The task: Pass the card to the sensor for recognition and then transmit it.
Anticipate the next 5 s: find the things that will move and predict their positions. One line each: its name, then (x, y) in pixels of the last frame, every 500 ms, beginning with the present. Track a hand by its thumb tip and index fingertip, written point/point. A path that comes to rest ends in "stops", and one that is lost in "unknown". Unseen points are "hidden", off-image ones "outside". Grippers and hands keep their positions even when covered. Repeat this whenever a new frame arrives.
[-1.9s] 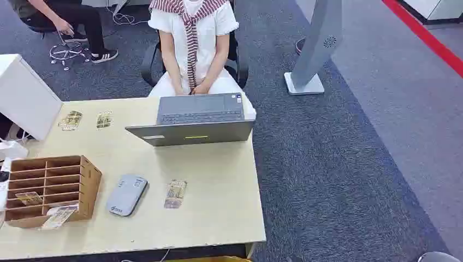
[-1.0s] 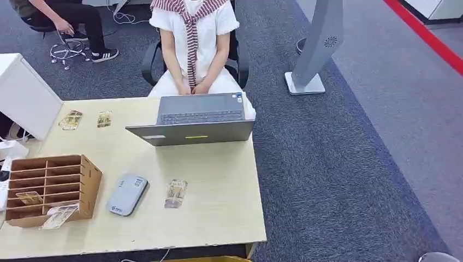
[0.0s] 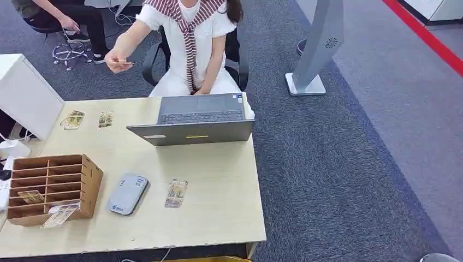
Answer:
printed card: (124, 63) (68, 109) (17, 133) (21, 150) (22, 147) (23, 142) (43, 136) (66, 145) (90, 157) (113, 169) (111, 179)
robot hand: outside outside outside (6, 159)/(0, 139) (13, 153)/(5, 134) (16, 147)/(12, 138) (35, 141)/(34, 135) (59, 149)/(59, 144) (83, 161)/(83, 155) (107, 172)/(107, 167) (104, 182)/(104, 177)
human hand on the left: (123, 61)/(130, 66) (69, 102)/(80, 101) (17, 127)/(28, 127) (20, 142)/(31, 141) (21, 140)/(34, 139) (21, 137)/(29, 144) (109, 107)/(114, 112) (134, 99)/(137, 103) (138, 99)/(140, 103) (142, 98)/(143, 103) (143, 98)/(143, 103)

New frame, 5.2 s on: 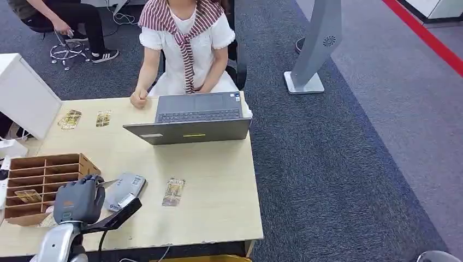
printed card: (107, 182) (107, 187) (103, 195) (103, 200) (101, 185) (98, 170) (95, 164) (107, 179) (110, 182) (119, 182) (126, 183)
robot hand: (101, 186)/(100, 180) (100, 189)/(100, 184) (97, 197)/(97, 191) (98, 202)/(98, 196) (96, 187)/(96, 182) (94, 173)/(94, 168) (94, 167)/(95, 162) (101, 181)/(102, 175) (104, 183)/(105, 178) (113, 184)/(114, 179) (121, 185)/(123, 180)
human hand on the left: (143, 98)/(143, 103) (143, 98)/(143, 103) (143, 98)/(143, 103) (143, 98)/(143, 103) (122, 104)/(127, 116) (103, 111)/(110, 129) (93, 124)/(98, 146) (108, 141)/(111, 153) (111, 133)/(116, 145) (120, 128)/(122, 138) (127, 124)/(127, 133)

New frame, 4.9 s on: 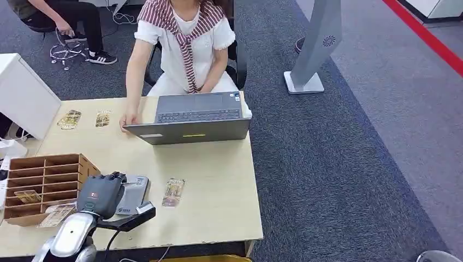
printed card: (126, 182) (129, 185) (132, 187) (99, 133) (70, 89) (67, 81) (101, 117) stops
robot hand: (121, 185)/(122, 179) (124, 187)/(125, 182) (127, 190)/(128, 184) (95, 136)/(94, 130) (60, 98)/(54, 82) (50, 103)/(35, 59) (55, 114)/(38, 65) (87, 194)/(75, 160) (80, 217)/(68, 179) (73, 239)/(60, 199) (60, 254)/(44, 213)
human hand on the left: (127, 124)/(127, 133) (127, 124)/(127, 133) (127, 124)/(127, 133) (94, 110)/(100, 131) (64, 80)/(70, 107) (64, 76)/(71, 85) (105, 116)/(98, 121) (148, 81)/(151, 86) (166, 85)/(167, 90) (184, 88)/(183, 93) (193, 90)/(190, 95)

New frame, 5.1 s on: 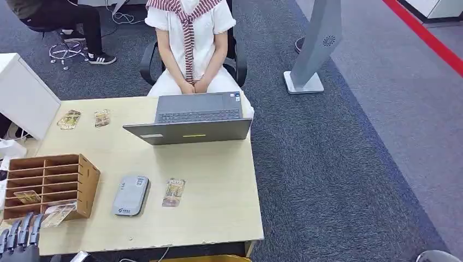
pale illustrated card: (59, 216) (59, 216) (59, 216) (58, 214) (57, 213) (57, 210) (58, 204) (60, 198) (67, 192) (66, 187) (64, 166)
robot hand: (57, 256)/(40, 215) (59, 250)/(41, 209) (59, 240)/(38, 201) (52, 233)/(40, 208) (45, 225)/(42, 214) (43, 218)/(43, 212) (45, 211)/(45, 205) (47, 204)/(47, 198) (51, 198)/(51, 192) (52, 192)/(51, 186) (49, 162)/(47, 156)
human hand on the left: (193, 90)/(190, 95) (193, 90)/(190, 95) (193, 90)/(190, 95) (193, 90)/(190, 95) (193, 90)/(190, 95) (189, 87)/(187, 93) (183, 83)/(182, 89) (165, 83)/(166, 90) (103, 99)/(110, 111) (77, 129)/(76, 148) (75, 168)/(71, 181)
human hand on the right: (195, 88)/(196, 94) (195, 88)/(196, 94) (195, 88)/(196, 94) (194, 88)/(196, 94) (194, 88)/(195, 94) (193, 88)/(195, 95) (192, 90)/(194, 96) (192, 91)/(194, 97) (193, 93)/(196, 98) (199, 95)/(202, 100) (207, 94)/(210, 99)

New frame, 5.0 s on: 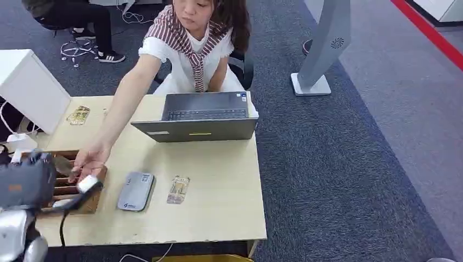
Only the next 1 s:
pale illustrated card: (64, 166) (38, 116) (42, 119)
robot hand: (49, 162)/(47, 156) (28, 118)/(28, 111) (32, 121)/(31, 114)
human hand on the left: (75, 168)/(71, 181) (33, 119)/(35, 139) (39, 117)/(41, 126)
human hand on the right: (207, 94)/(210, 99) (198, 92)/(200, 97) (198, 93)/(200, 98)

